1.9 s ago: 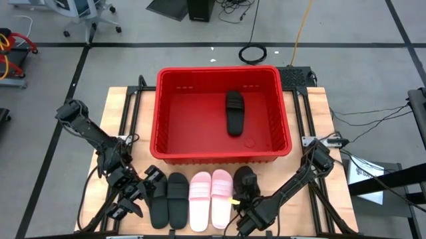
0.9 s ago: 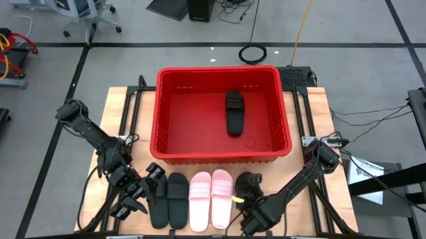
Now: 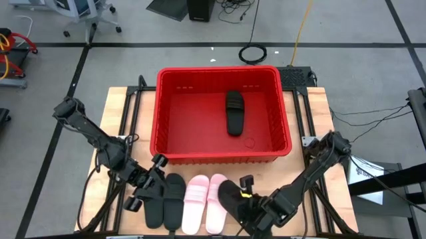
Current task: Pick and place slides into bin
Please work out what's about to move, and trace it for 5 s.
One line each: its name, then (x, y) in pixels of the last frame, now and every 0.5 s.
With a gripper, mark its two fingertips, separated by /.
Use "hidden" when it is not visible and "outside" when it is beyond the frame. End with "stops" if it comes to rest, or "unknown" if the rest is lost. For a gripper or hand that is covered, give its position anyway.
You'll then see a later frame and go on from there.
black slide: (244, 208) (238, 189) (236, 158) (234, 137) (232, 122) (230, 107) (236, 120) (236, 130) stops
robot's left gripper: (168, 189)/(162, 199) (178, 168)/(176, 178) (183, 134)/(183, 144) (181, 113)/(182, 121) (179, 92)/(181, 100) stops
robot's right gripper: (232, 197)/(232, 196) (227, 176)/(227, 175) (226, 139)/(226, 138) (225, 110)/(225, 110) (224, 89)/(224, 88) (226, 89)/(226, 89) (232, 104)/(232, 104) (233, 114)/(233, 114) (231, 117)/(231, 116) (231, 120)/(232, 116) (229, 127)/(231, 119)

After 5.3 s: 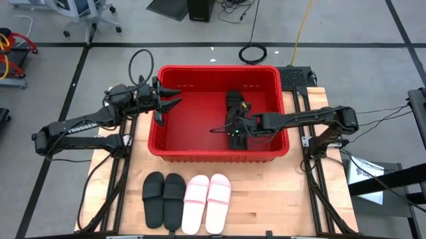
robot's left gripper: (180, 91)/(181, 98) (180, 91)/(181, 98) (180, 91)/(181, 98) (180, 91)/(181, 98) (180, 91)/(181, 98) (181, 92)/(181, 99) (180, 93)/(181, 100) (179, 110)/(177, 118) (178, 135)/(175, 144) (176, 154)/(173, 163) (180, 175)/(178, 184)
robot's right gripper: (231, 124)/(232, 115) (235, 131)/(235, 122) (237, 131)/(237, 124) (234, 127)/(235, 119) (235, 122)/(236, 114) (234, 116)/(236, 108) (232, 119)/(234, 111) (227, 127)/(228, 118) (227, 143)/(227, 134) (231, 163)/(229, 153) (237, 180)/(235, 169)

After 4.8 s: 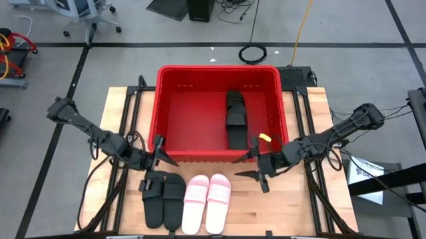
robot's left gripper: (178, 167)/(175, 176) (178, 180)/(176, 189) (177, 195)/(175, 204) (172, 204)/(169, 213) stops
robot's right gripper: (234, 173)/(232, 163) (236, 191)/(233, 181) (234, 201)/(230, 190) (228, 212)/(225, 201) (210, 211)/(209, 202) (216, 202)/(215, 194) (218, 203)/(217, 196) (221, 192)/(220, 186) (222, 187)/(222, 186) (222, 186)/(222, 186) (224, 190)/(224, 190)

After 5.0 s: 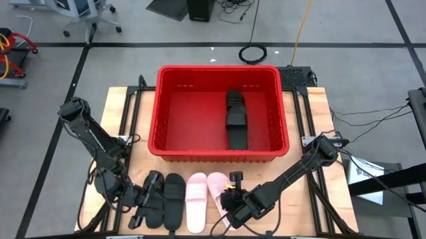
pink slide: (224, 200) (223, 200) (224, 175) (222, 130) (219, 105) (218, 102) (217, 103) (216, 107) (216, 110) stops
robot's left gripper: (169, 205)/(166, 214) (163, 179)/(161, 190) (150, 128)/(151, 137) (144, 107)/(147, 115) (153, 95)/(156, 103) (164, 89)/(168, 96) stops
robot's right gripper: (224, 190)/(224, 190) (219, 192)/(219, 192) (226, 168)/(226, 168) (224, 110)/(224, 110) (224, 90)/(224, 90) (218, 92)/(218, 92) (218, 93)/(218, 93) (216, 100)/(216, 100) (218, 100)/(218, 100) (218, 98)/(218, 97) (213, 101)/(217, 95)

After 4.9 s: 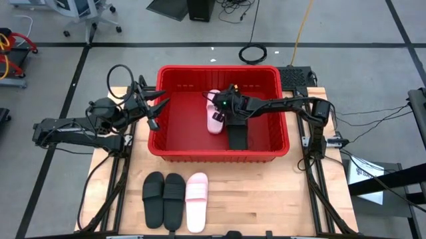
robot's left gripper: (166, 90)/(169, 98) (167, 92)/(170, 99) (172, 119)/(171, 128) (178, 142)/(175, 151) (178, 167)/(175, 176) (175, 185)/(172, 195) (181, 195)/(180, 203) (193, 202)/(192, 210) (202, 215)/(201, 222) (199, 205)/(198, 212) (200, 200)/(199, 206)
robot's right gripper: (214, 101)/(217, 95) (207, 103)/(211, 95) (207, 101)/(210, 93) (206, 108)/(210, 100) (202, 139)/(205, 130) (202, 167)/(203, 157) (206, 187)/(207, 176) (210, 197)/(210, 186) (215, 207)/(213, 196) stops

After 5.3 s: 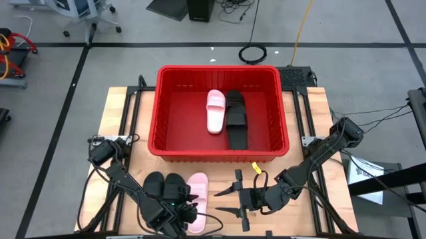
pink slide: (196, 202) (196, 202) (198, 197) (198, 191) (197, 191) (197, 191) (198, 191) (198, 195) (200, 211) (198, 228) (196, 232)
robot's left gripper: (198, 197)/(198, 204) (199, 194)/(199, 201) (201, 188)/(202, 194) (199, 179)/(200, 185) (201, 175)/(202, 181) (201, 175)/(203, 182) (202, 180)/(202, 180) (201, 181)/(201, 182) (206, 197)/(206, 197) (205, 218)/(205, 218) (204, 222)/(204, 222)

